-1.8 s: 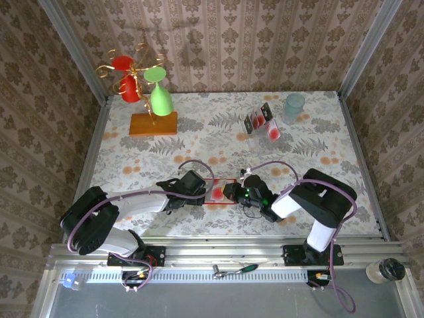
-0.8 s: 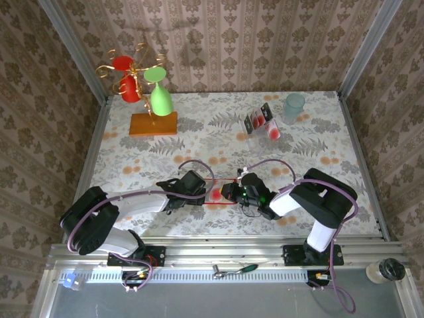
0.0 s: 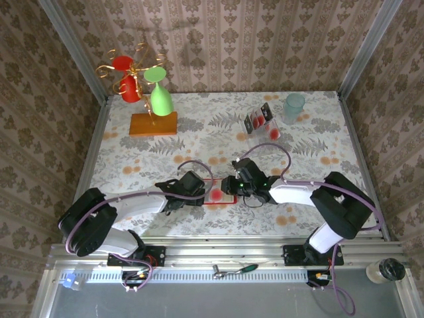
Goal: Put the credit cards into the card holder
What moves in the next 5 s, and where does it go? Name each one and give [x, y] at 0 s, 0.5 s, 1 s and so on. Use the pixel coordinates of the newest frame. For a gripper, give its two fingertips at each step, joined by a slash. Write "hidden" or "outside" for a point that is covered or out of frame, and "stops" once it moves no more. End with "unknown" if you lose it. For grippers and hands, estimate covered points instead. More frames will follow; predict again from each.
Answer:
white card with red circle: [215, 192] [211, 192] [209, 192] [207, 192] [205, 192] [204, 191] stops
robot's left gripper: [175, 190]/[198, 193] [175, 191]/[198, 194] [168, 186]/[191, 186] [166, 190]/[189, 191] [165, 192]/[188, 194] [166, 192]/[189, 193] [162, 186]/[185, 186] [161, 186]/[184, 186] [163, 186]/[186, 187] stops
robot's right gripper: [222, 186]/[225, 186] [213, 186]/[215, 187] [211, 187]/[213, 188] [212, 192]/[213, 192] [209, 194]/[210, 194] [207, 193]/[208, 193] [212, 185]/[214, 185] [210, 184]/[211, 184] [209, 184]/[210, 184] [207, 183]/[208, 183] [206, 180]/[208, 180]

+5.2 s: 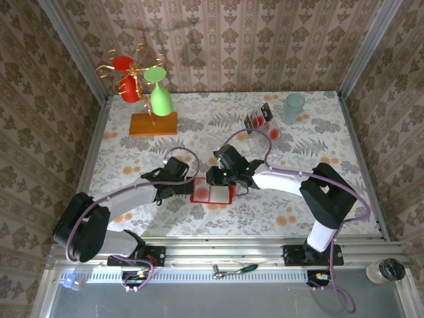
robot's left gripper: [164, 182]/[187, 183] [167, 180]/[190, 180] [185, 183]/[208, 186] [188, 184]/[211, 188] [189, 185]/[211, 188] [189, 187]/[211, 192] [191, 188]/[213, 193] [189, 191]/[209, 194] [189, 191]/[209, 194] [189, 191]/[209, 194] [184, 185]/[206, 188]
robot's right gripper: [208, 178]/[211, 178] [224, 180]/[227, 181] [221, 184]/[224, 184] [224, 184]/[225, 184] [221, 185]/[222, 185] [219, 184]/[220, 184] [219, 184]/[220, 184] [217, 181]/[223, 182] [218, 180]/[226, 182] [216, 181]/[223, 182] [211, 181]/[219, 182]

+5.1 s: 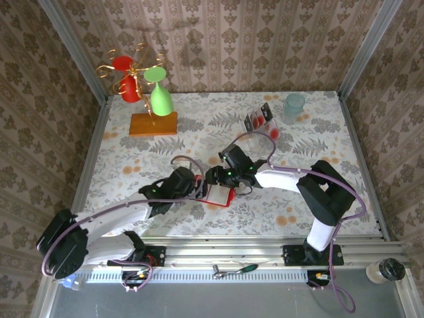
robot's left gripper: [179, 182]/[202, 183] [163, 179]/[186, 177] [162, 181]/[185, 180] [168, 183]/[190, 182] [178, 181]/[200, 183] [173, 183]/[196, 185] [171, 187]/[194, 190] [171, 185]/[194, 187] [181, 183]/[203, 186] stops
robot's right gripper: [207, 180]/[217, 181] [195, 179]/[206, 181] [193, 178]/[204, 181] [199, 171]/[210, 173] [225, 180]/[237, 181] [234, 190]/[237, 190] [240, 188]/[240, 188] [241, 187]/[241, 187] [241, 187]/[241, 187] [241, 187]/[242, 187] [242, 180]/[249, 181]

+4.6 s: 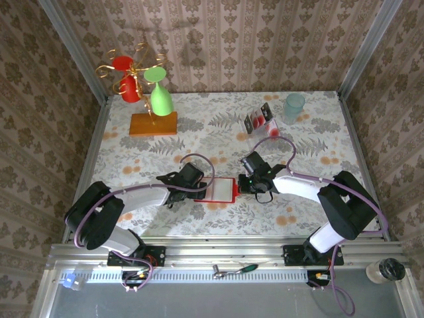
black credit card: [248, 125] hidden hidden hidden [248, 125] [248, 124] [248, 124] [246, 119] [240, 121] [250, 146] [248, 154]
robot's left gripper: [177, 184]/[200, 188] [179, 181]/[202, 184] [183, 177]/[206, 178] [180, 175]/[202, 175] [181, 177]/[203, 177] [181, 179]/[203, 179] [181, 179]/[203, 179] [182, 180]/[203, 180] [192, 182]/[214, 185] [199, 189]/[221, 193] [196, 188]/[219, 191]
robot's right gripper: [241, 187]/[242, 187] [242, 172]/[250, 173] [240, 137]/[249, 138] [239, 122]/[246, 121] [250, 121]/[256, 121] [250, 124]/[253, 123] [250, 122]/[252, 121] [247, 119]/[248, 119] [244, 119]/[244, 119] [254, 145]/[255, 146] [252, 153]/[252, 153]

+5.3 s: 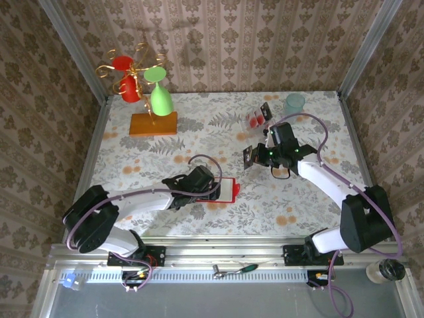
black credit card: [248, 157] [248, 156] [248, 161] [232, 174] [230, 178] [225, 180] [223, 183] [223, 184] [223, 187] stops
robot's left gripper: [192, 185]/[215, 187] [196, 191]/[218, 194] [196, 191]/[219, 194] [186, 187]/[209, 189] [182, 192]/[205, 194] stops
robot's right gripper: [252, 156]/[252, 156] [252, 155]/[253, 156] [251, 160]/[252, 160] [237, 174]/[237, 174] [234, 177]/[234, 177] [229, 181]/[229, 181] [227, 183]/[227, 183] [227, 184]/[227, 184] [227, 187]/[227, 187] [228, 189]/[228, 189] [228, 190]/[228, 191]

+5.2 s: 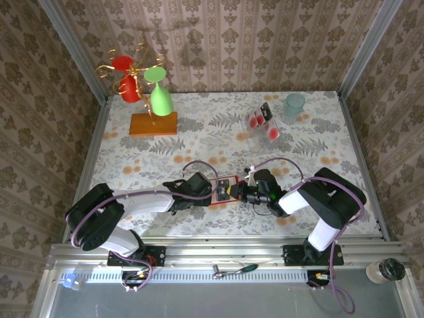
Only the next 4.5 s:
black credit card: [223, 190] [221, 190] [220, 190] [219, 191] [219, 191] [214, 191] [214, 192] stops
robot's left gripper: [182, 193]/[205, 194] [182, 193]/[205, 194] [173, 191]/[197, 191] [168, 194]/[191, 194] [170, 192]/[193, 193] [171, 190]/[194, 192] stops
robot's right gripper: [228, 191]/[228, 191] [224, 191]/[225, 191] [225, 185]/[230, 186] [227, 187]/[228, 187] [226, 187]/[226, 187] [222, 188]/[222, 188] [218, 190]/[218, 190] [225, 191]/[225, 191] [221, 187]/[222, 187] [219, 192]/[219, 192]

